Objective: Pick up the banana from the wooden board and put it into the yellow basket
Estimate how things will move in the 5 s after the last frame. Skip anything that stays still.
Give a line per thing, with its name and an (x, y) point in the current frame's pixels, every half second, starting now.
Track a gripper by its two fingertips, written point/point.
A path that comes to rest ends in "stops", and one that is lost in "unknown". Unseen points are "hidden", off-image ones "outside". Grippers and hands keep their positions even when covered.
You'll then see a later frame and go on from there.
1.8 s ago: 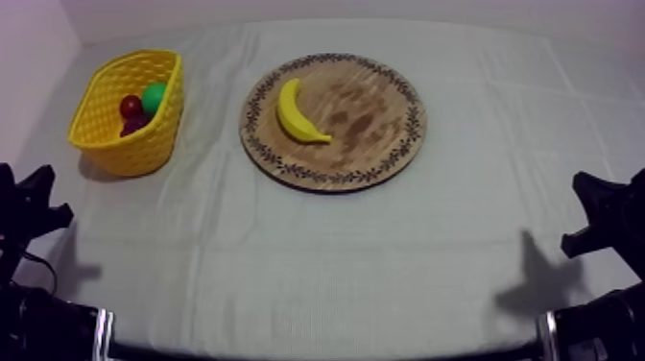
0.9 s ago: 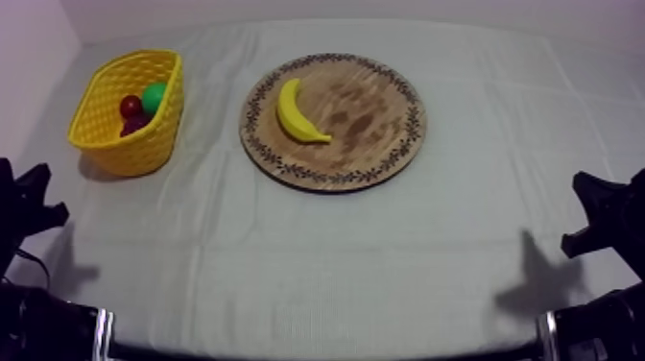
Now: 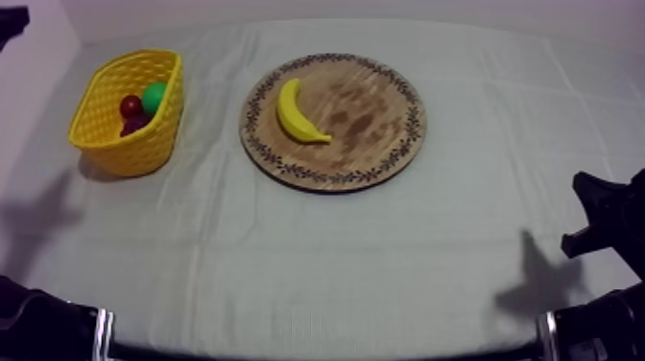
robot's left gripper: (23, 23)/(23, 23) outside outside outside outside (246, 7)/outside (231, 34)/(297, 25) (232, 77)/(292, 73) (249, 103)/(303, 101) (258, 108)/(306, 106) (269, 104)/(303, 103)

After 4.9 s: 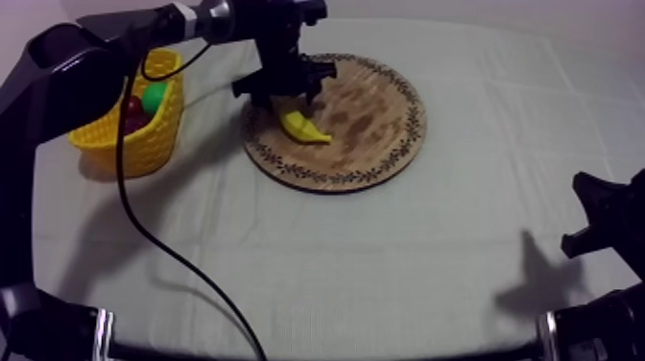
yellow banana: (295, 118) (296, 113) (297, 108) (267, 56) (177, 37) (116, 42) (108, 75) (119, 94) (130, 99) (140, 103) (144, 105)
robot's left gripper: (266, 105)/(305, 103) (272, 103)/(299, 103) (272, 92)/(295, 92) (241, 43)/(265, 39) (152, 27)/(177, 22) (89, 16)/(110, 11) (94, 55)/(113, 53) (107, 82)/(126, 81) (89, 81)/(132, 73) (77, 46)/(101, 40) (50, 26)/(52, 25)

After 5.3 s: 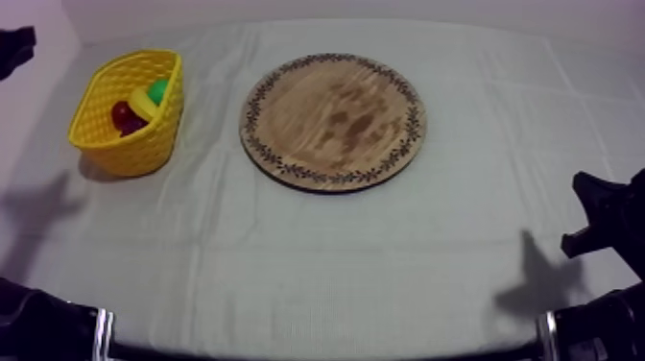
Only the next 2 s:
robot's left gripper: (25, 53)/(25, 53) (4, 115)/(4, 115) (25, 154)/(25, 154) (41, 173)/(41, 173) (49, 179)/(49, 179)

